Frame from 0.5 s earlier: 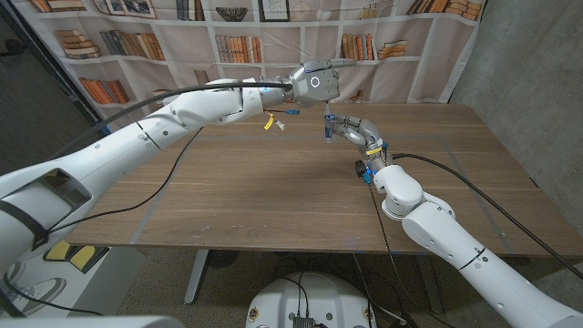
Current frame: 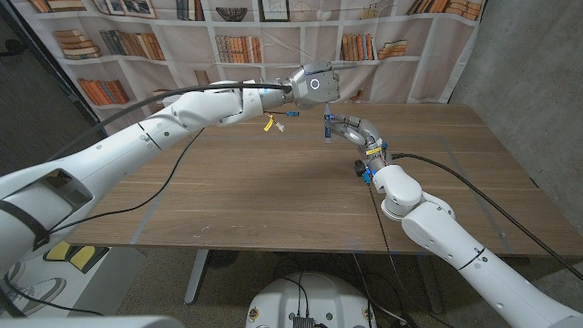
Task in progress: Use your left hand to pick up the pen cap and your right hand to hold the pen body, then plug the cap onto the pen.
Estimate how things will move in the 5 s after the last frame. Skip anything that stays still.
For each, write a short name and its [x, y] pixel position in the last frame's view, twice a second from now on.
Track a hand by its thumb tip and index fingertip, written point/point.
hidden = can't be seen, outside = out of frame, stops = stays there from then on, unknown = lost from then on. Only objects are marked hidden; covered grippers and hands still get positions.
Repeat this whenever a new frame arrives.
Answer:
robot's left hand: [325, 91] [325, 93] [324, 94] [323, 94] [323, 95] [324, 98] [323, 103] [324, 104] [327, 106] stops

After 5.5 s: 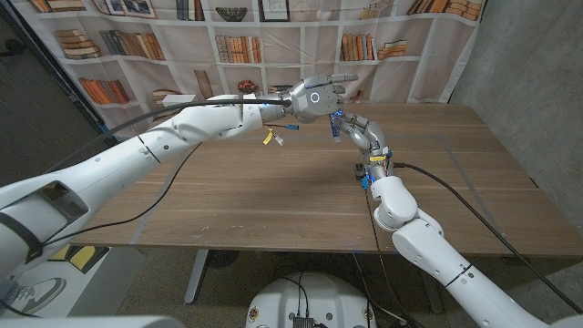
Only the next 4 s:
blue and white pen body: [333, 123] [333, 123] [334, 122] [334, 121] [334, 120] [335, 119] [340, 119] [345, 120] [346, 120]
blue pen cap: hidden hidden hidden hidden hidden [333, 99] [338, 99] [342, 99] [344, 99]
left robot hand: [325, 106]/[335, 101] [326, 108]/[338, 103] [324, 108]/[339, 103] [325, 105]/[338, 96] [326, 102]/[337, 90] [322, 97]/[331, 82] [302, 87]/[305, 68] [286, 84]/[285, 66] [281, 89]/[278, 76]
right robot hand: [335, 121]/[333, 114] [335, 121]/[334, 114] [336, 120]/[334, 114] [336, 119]/[335, 113] [336, 117]/[336, 112] [337, 116]/[337, 111] [343, 116]/[342, 111] [347, 116]/[345, 111] [349, 117]/[347, 111]

